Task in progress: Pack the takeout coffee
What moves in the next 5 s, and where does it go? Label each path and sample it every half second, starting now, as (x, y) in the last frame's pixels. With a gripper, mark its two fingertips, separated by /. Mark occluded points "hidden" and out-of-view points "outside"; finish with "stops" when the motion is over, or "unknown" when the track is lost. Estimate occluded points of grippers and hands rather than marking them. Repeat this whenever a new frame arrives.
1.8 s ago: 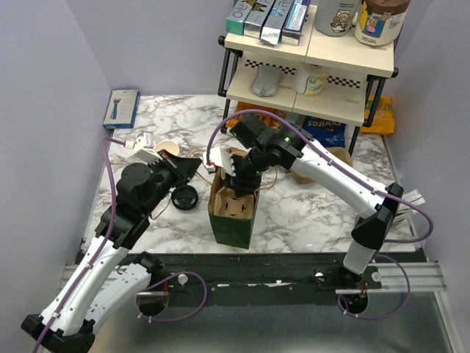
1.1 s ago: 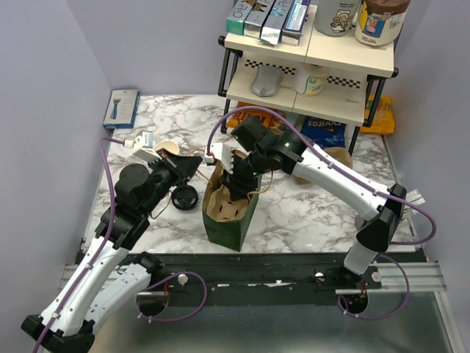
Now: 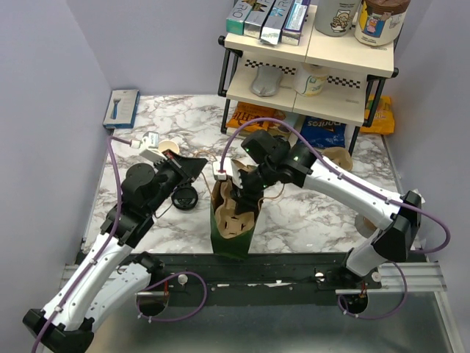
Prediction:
green paper bag: (235, 209) (241, 213) (246, 217) (248, 218) (248, 218) (247, 217) (247, 216) (246, 214) stops
brown cardboard cup carrier: (235, 210) (243, 216) (250, 222) (253, 223) (253, 222) (252, 222) (250, 220) (247, 219) (245, 217) (244, 211) (245, 210)
robot's left gripper: (205, 158)/(205, 158) (199, 155)/(218, 157) (223, 141)/(242, 151) (231, 161)/(241, 167) (235, 165)/(236, 166) (231, 162)/(231, 162) (233, 160)/(233, 160) (230, 161)/(230, 161) stops
robot's right gripper: (235, 213)/(234, 203) (244, 220)/(240, 210) (248, 221)/(243, 210) (250, 221)/(245, 211) (250, 221)/(245, 211) (250, 221)/(245, 210) (251, 221)/(246, 210) (246, 222)/(242, 212) (244, 220)/(241, 209) (242, 217)/(239, 206) (243, 220)/(239, 202)

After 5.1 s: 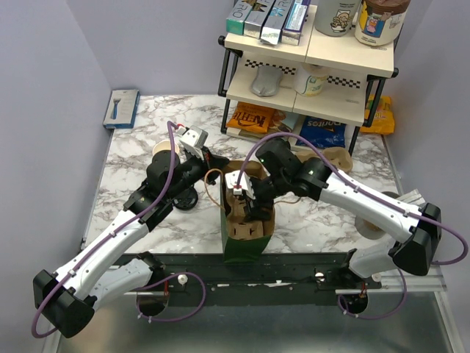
green paper bag: (247, 211) (243, 207) (235, 203) (232, 199) (234, 196) (242, 190) (247, 187) (251, 180) (254, 175) (254, 188) (256, 189)
brown cardboard cup carrier: (245, 210) (241, 205) (233, 200) (229, 194) (230, 190) (239, 184) (245, 186) (251, 190) (251, 184) (247, 191) (249, 193)
robot's left gripper: (229, 159)/(229, 159) (227, 158)/(227, 158) (211, 153)/(211, 153) (201, 150)/(201, 150) (201, 149)/(201, 149) (204, 146)/(204, 146) (197, 149)/(219, 140) (182, 141)/(206, 131) (200, 154)/(222, 149) (207, 150)/(230, 158) (225, 159)/(243, 171)
robot's right gripper: (244, 221)/(239, 201) (242, 199)/(246, 173) (259, 150)/(285, 135) (248, 170)/(269, 154) (240, 179)/(258, 167) (257, 163)/(257, 163) (258, 169)/(258, 169) (263, 163)/(263, 163) (264, 163)/(264, 163) (258, 168)/(258, 168) (253, 165)/(253, 165)

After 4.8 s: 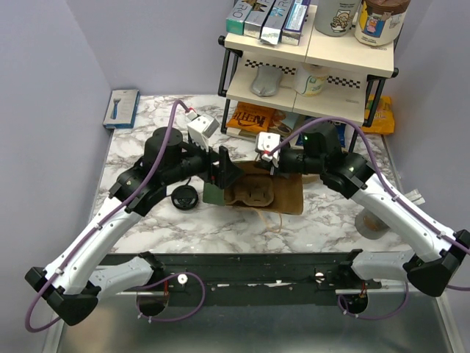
green paper bag: (254, 188) (259, 192) (262, 186) (263, 178) (263, 179) (265, 179) (266, 180) (267, 181) (269, 181) (270, 187) (271, 187)
brown cardboard cup carrier: (248, 190) (252, 198) (256, 193) (259, 183) (258, 183) (258, 184) (258, 184) (261, 179) (264, 182) stops
robot's left gripper: (223, 157)/(243, 171) (238, 172)/(238, 172) (232, 163)/(232, 163) (232, 165)/(232, 165) (233, 169)/(233, 169) (232, 171)/(232, 171) (229, 172)/(253, 186) (218, 166)/(242, 181) (232, 156)/(260, 168) (213, 162)/(242, 166) (209, 161)/(237, 164)
robot's right gripper: (254, 165)/(254, 165) (255, 173)/(255, 172) (265, 142)/(289, 126) (302, 136)/(327, 143) (292, 166)/(312, 176) (297, 174)/(300, 176) (294, 167)/(294, 167) (285, 157)/(285, 157) (277, 139)/(277, 139) (267, 151)/(267, 151) (279, 145)/(279, 145)

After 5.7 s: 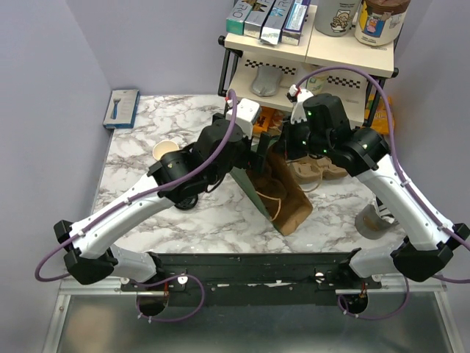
green paper bag: (272, 187) (270, 184) (272, 184) (268, 177) (259, 181) (257, 182) (257, 182) (259, 179) (260, 182) (257, 177) (255, 171)
brown cardboard cup carrier: (266, 184) (264, 185) (266, 183) (258, 179) hidden hidden hidden hidden (257, 180) (253, 177) (248, 173)
robot's left gripper: (237, 138)/(265, 150) (247, 145)/(270, 162) (255, 149)/(255, 149) (244, 146)/(244, 146) (226, 154)/(226, 154) (232, 155)/(232, 155) (233, 151)/(233, 151) (233, 148)/(233, 148) (250, 151)/(250, 151) (244, 144)/(244, 144) (239, 148)/(239, 148)
robot's right gripper: (273, 149)/(273, 149) (267, 147)/(267, 147) (264, 147)/(273, 144) (304, 108)/(331, 108) (309, 112)/(336, 118) (310, 113)/(338, 119) (309, 115)/(337, 121) (308, 116)/(336, 122) (305, 138)/(333, 132) (290, 147)/(312, 128) (253, 156)/(261, 149)

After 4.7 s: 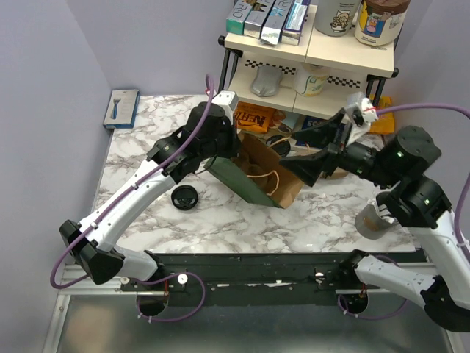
green paper bag: (256, 171) (254, 171) (252, 171) (250, 171) (251, 172) (254, 172) (248, 170) (251, 169) (257, 172) (262, 179) (260, 180)
robot's left gripper: (241, 144)/(241, 144) (238, 148)/(238, 148) (238, 148)/(238, 148) (236, 148)/(236, 148) (236, 148)/(236, 148) (232, 148)/(232, 148) (233, 147)/(233, 147) (240, 141)/(240, 141) (246, 142)/(246, 142) (237, 152)/(237, 152) (238, 156)/(238, 156)
robot's right gripper: (278, 156)/(289, 134) (253, 163)/(257, 160) (246, 178)/(247, 177) (246, 187)/(246, 187) (247, 189)/(247, 189) (247, 184)/(247, 184) (255, 196)/(255, 196) (253, 193)/(253, 193) (254, 195)/(254, 195) (244, 178)/(244, 178) (237, 181)/(237, 181)

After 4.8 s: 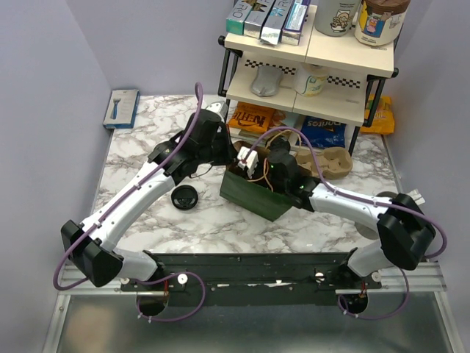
green paper bag: (262, 182) (256, 179) (257, 175) (262, 176) (269, 187) (265, 196) (259, 191) (253, 176) (241, 178) (236, 177) (236, 178)
brown cardboard cup carrier: hidden hidden hidden (259, 185) (266, 189) (267, 191) (261, 185) (247, 177) hidden hidden hidden
robot's left gripper: (239, 155)/(239, 155) (237, 155)/(237, 155) (233, 152)/(233, 152) (238, 150)/(238, 150) (245, 164)/(245, 164) (249, 159)/(249, 159) (247, 158)/(247, 158) (226, 149)/(226, 149) (211, 156)/(211, 156) (193, 156)/(215, 146) (174, 153)/(198, 146)
robot's right gripper: (236, 179)/(236, 179) (239, 187)/(239, 187) (241, 190)/(241, 190) (245, 149)/(245, 149) (277, 149)/(296, 129) (304, 138)/(327, 122) (305, 140)/(334, 138) (306, 141)/(333, 144) (286, 146)/(311, 145) (282, 143)/(306, 138) (276, 144)/(297, 137)

